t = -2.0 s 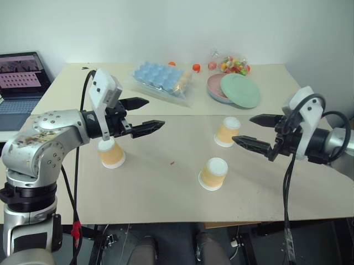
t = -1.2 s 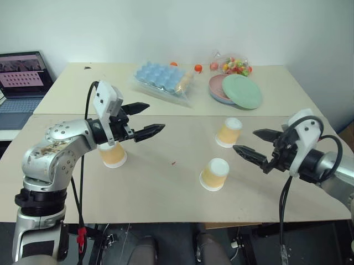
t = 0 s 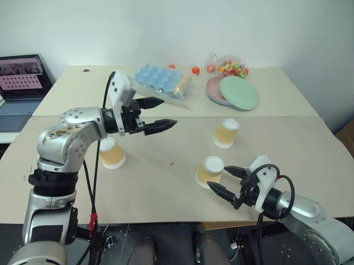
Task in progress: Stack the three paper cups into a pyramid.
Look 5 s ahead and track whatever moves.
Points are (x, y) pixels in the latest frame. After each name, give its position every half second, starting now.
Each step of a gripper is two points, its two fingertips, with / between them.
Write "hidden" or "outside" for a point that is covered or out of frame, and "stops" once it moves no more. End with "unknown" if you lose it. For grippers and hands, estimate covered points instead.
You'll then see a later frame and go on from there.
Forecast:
yellow paper cup: (210, 172) (208, 170) (206, 168) (206, 168) (205, 168) (200, 163) (183, 153) (167, 159) stops
left gripper: (165, 101)/(178, 121) (160, 104)/(173, 125) (154, 113)/(166, 135) (151, 116)/(163, 138) (150, 115)/(162, 137) (146, 115)/(158, 137) (136, 118)/(148, 142) (131, 129)/(143, 153) (126, 129)/(138, 153) (126, 123)/(138, 149) (134, 122)/(145, 148)
right gripper: (223, 168)/(207, 182) (220, 158)/(205, 172) (212, 150)/(199, 163) (209, 149)/(196, 162) (208, 150)/(194, 163) (201, 147)/(189, 159) (182, 135)/(170, 148) (164, 142)/(153, 156) (166, 139)/(154, 153) (205, 129)/(189, 141) (241, 123)/(224, 132)

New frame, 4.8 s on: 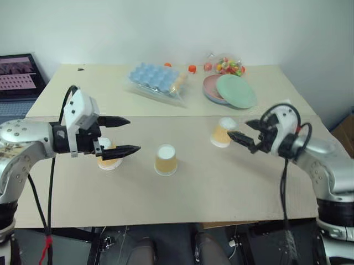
yellow paper cup: (223, 132) (220, 132) (217, 131) (214, 130) (211, 130) (194, 151) (188, 163) (185, 165) stops
yellow paper cup: (108, 153) (105, 155) stops
left gripper: (131, 122)/(141, 147) (139, 123)/(150, 148) (145, 123)/(157, 147) (146, 123)/(158, 148) (147, 123)/(159, 148) (147, 121)/(159, 146) (148, 119)/(159, 144) (150, 118)/(161, 143) (136, 116)/(148, 140) (110, 114)/(124, 137) (88, 130)/(106, 146)
right gripper: (244, 123)/(227, 132) (236, 123)/(220, 132) (227, 120)/(212, 130) (219, 116)/(205, 127) (211, 112)/(197, 124) (192, 133)/(181, 146) (185, 143)/(174, 158) (182, 142)/(169, 159) (192, 139)/(182, 158) (209, 137)/(202, 158) (210, 134)/(206, 155)

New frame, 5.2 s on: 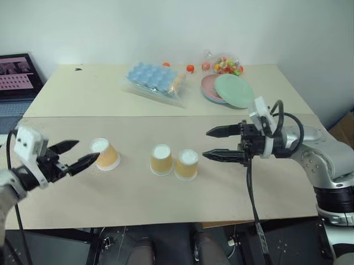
yellow paper cup: (105, 154) (107, 153) (107, 153) (108, 154) (126, 114) (165, 107) (183, 131) (181, 139) (181, 140) (181, 142) (180, 144)
left gripper: (80, 141)/(100, 153) (77, 150)/(100, 159) (91, 142)/(113, 151) (98, 139)/(117, 145) (119, 94)/(139, 106) (166, 83)/(180, 103) (187, 109)/(198, 129) (186, 118)/(197, 138) (186, 119)/(197, 139) (188, 121)/(197, 144) (190, 115)/(199, 139)
right gripper: (206, 134)/(202, 153) (207, 131)/(202, 151) (210, 128)/(204, 148) (211, 127)/(204, 147) (214, 131)/(205, 152) (221, 138)/(211, 158) (225, 138)/(213, 157) (227, 137)/(214, 156) (227, 135)/(215, 153) stops

